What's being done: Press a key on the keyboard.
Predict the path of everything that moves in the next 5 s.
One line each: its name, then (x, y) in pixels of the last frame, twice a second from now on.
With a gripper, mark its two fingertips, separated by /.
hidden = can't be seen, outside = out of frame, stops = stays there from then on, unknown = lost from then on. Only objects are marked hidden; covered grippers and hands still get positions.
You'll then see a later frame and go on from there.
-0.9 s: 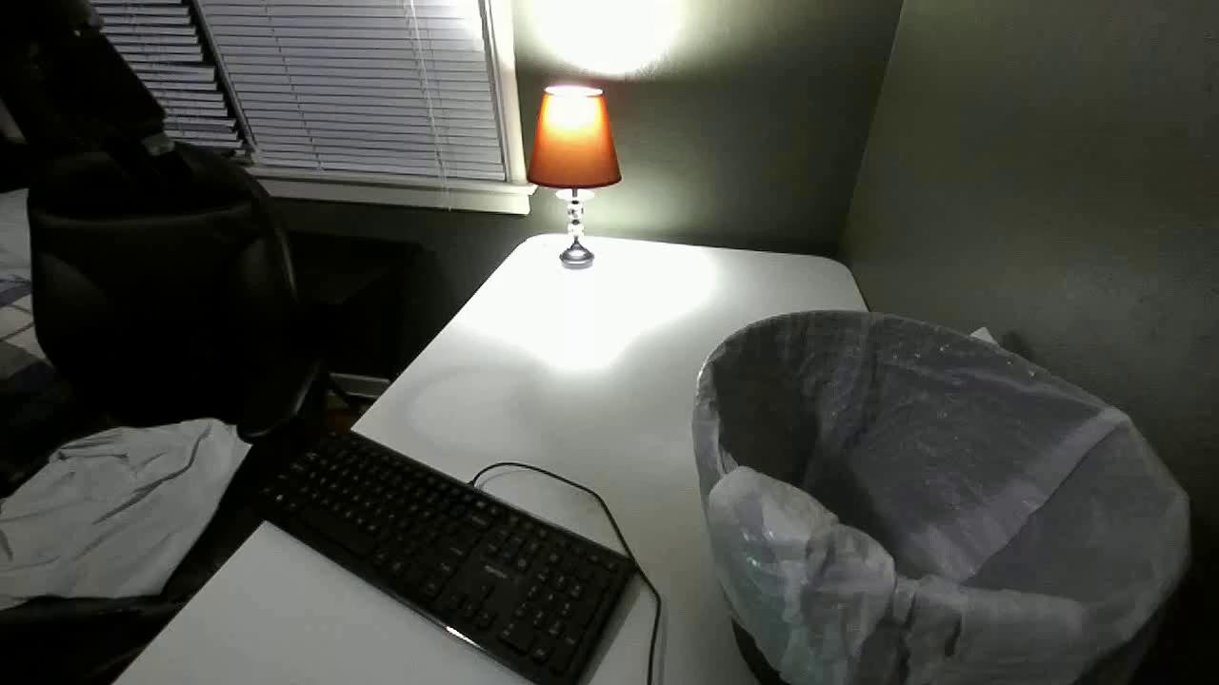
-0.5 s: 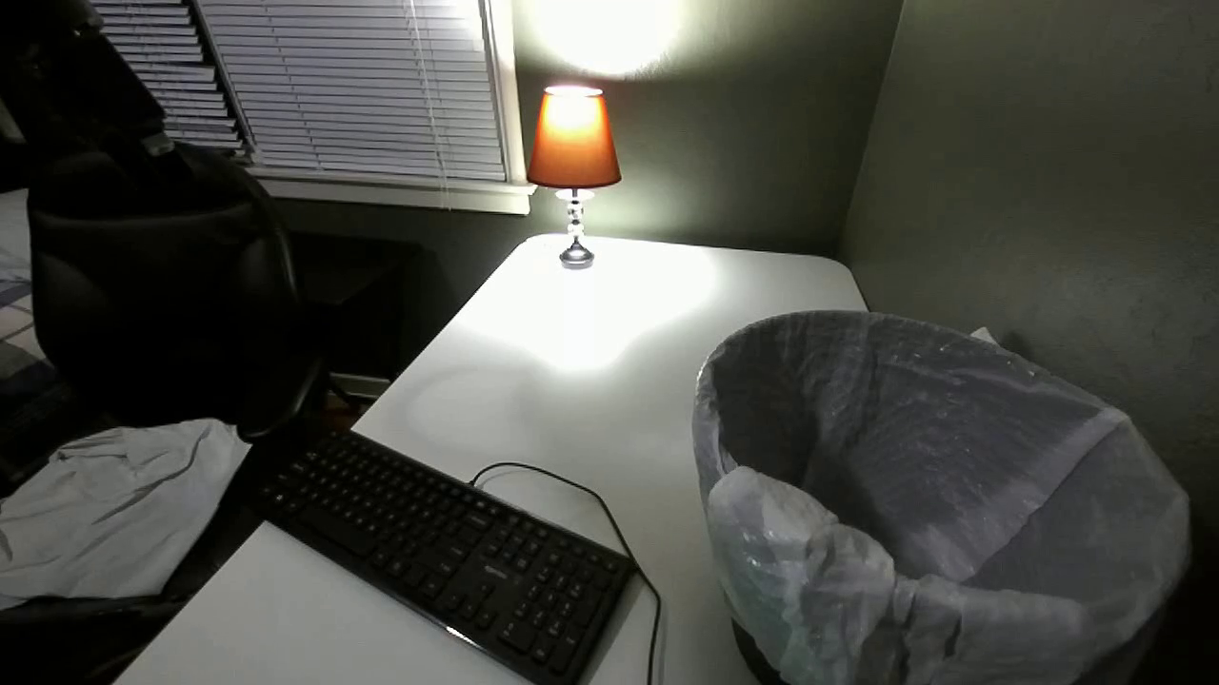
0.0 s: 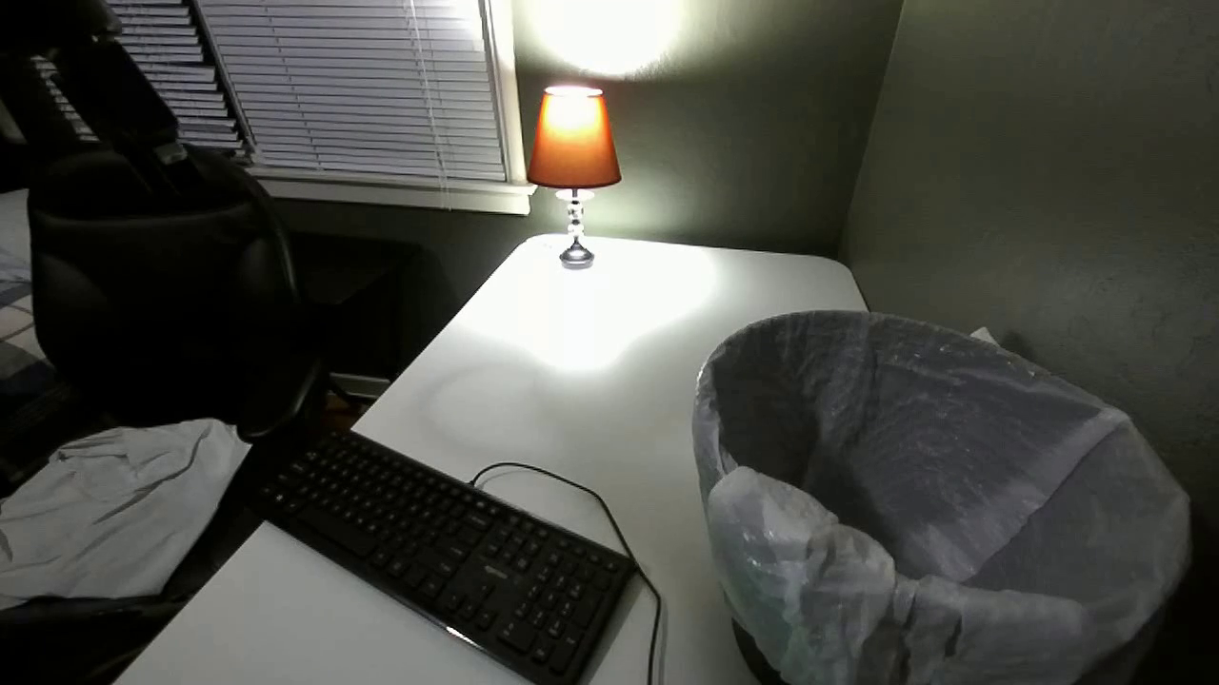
gripper: (199, 189)/(171, 190) (282, 283)/(269, 246) (368, 376)/(376, 302) (397, 390)/(413, 308) (407, 427)/(438, 339) (453, 485)/(498, 405) (521, 537)/(539, 509) (554, 575)/(555, 574) (564, 596)/(564, 595) (566, 602)/(567, 601) (574, 612)/(574, 611)

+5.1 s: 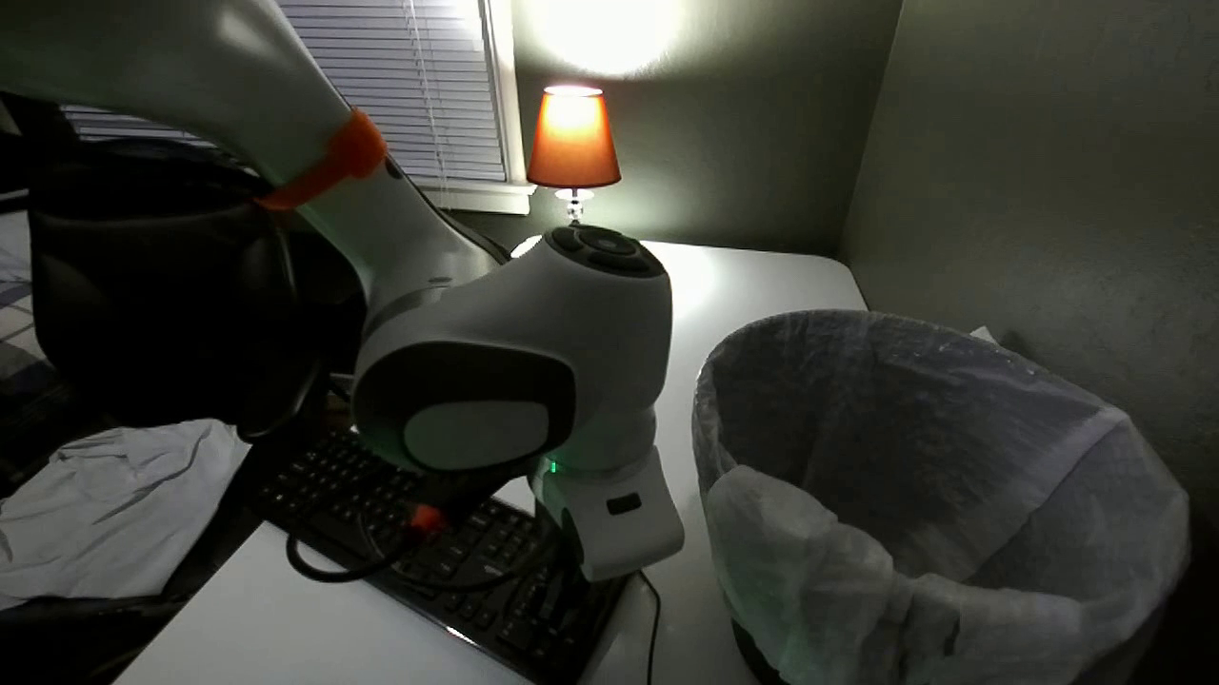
gripper: (575, 613)/(575, 612) (585, 612)/(585, 611) (587, 610)/(587, 609) (587, 609)/(588, 608) (589, 607)/(589, 607) (589, 606)/(589, 606) (583, 583)/(585, 577) (562, 573)/(582, 524) (554, 554)/(582, 486) (522, 500)/(555, 446) (470, 439)/(508, 398)

